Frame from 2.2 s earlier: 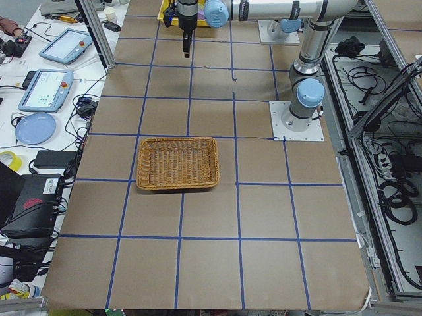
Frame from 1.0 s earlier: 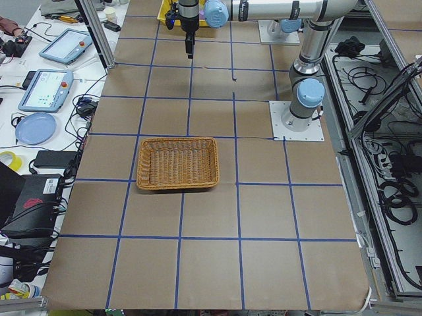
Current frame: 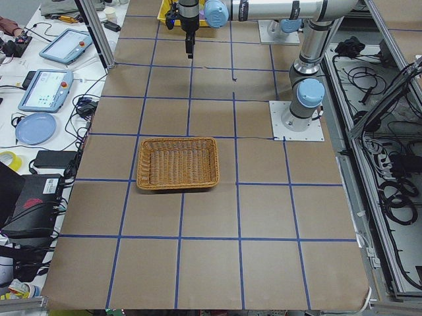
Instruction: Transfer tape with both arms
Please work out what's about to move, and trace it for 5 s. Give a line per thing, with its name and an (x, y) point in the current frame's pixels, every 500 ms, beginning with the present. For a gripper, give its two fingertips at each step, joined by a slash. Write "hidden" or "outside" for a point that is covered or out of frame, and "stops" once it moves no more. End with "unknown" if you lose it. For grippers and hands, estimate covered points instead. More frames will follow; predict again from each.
robot's right gripper: outside outside outside outside outside outside outside (197, 9)/(192, 4) (195, 7)/(193, 6) outside (173, 5)/(172, 3)

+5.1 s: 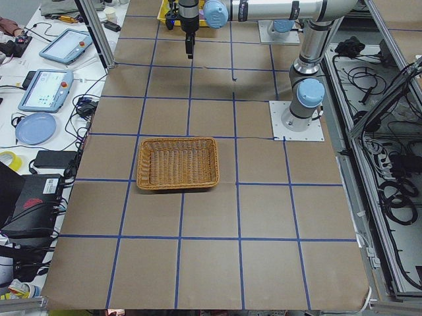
yellow tape roll: (175, 17) (164, 34) (165, 47) (167, 61) (167, 65) (167, 65) (167, 65) (167, 65) (167, 65) (167, 66) (165, 69)
robot's left gripper: (191, 59)/(193, 46) (191, 59)/(193, 46) (191, 59)/(193, 46) (192, 60)/(194, 48) (192, 60)/(194, 47) (186, 58)/(188, 45) (177, 50)/(180, 36) (171, 58)/(174, 46) (162, 66)/(166, 55) (161, 74)/(165, 63) (164, 75)/(166, 69)
robot's right gripper: (172, 7)/(170, 6) (162, 30)/(161, 28) (164, 51)/(164, 49) (168, 59)/(168, 56) (168, 54)/(168, 45) (180, 25)/(179, 15) (199, 0)/outside stops

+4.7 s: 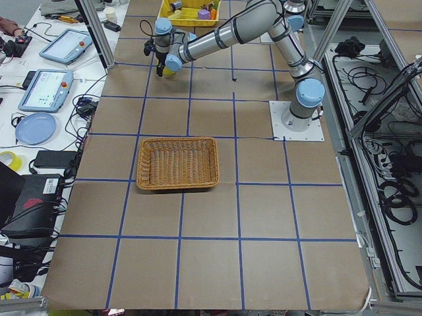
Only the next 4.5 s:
yellow tape roll: (167, 66) (164, 71) (160, 76) (161, 95) (166, 127) (173, 146) (182, 158) (185, 161) stops
robot's left gripper: (161, 76)/(165, 64) (165, 74)/(165, 71) (160, 80)/(161, 77) (154, 101)/(155, 98) (157, 139)/(159, 135) (178, 165)/(179, 161) (178, 172)/(180, 163) (166, 154)/(170, 138) (169, 102)/(171, 87) (183, 68)/(184, 54)

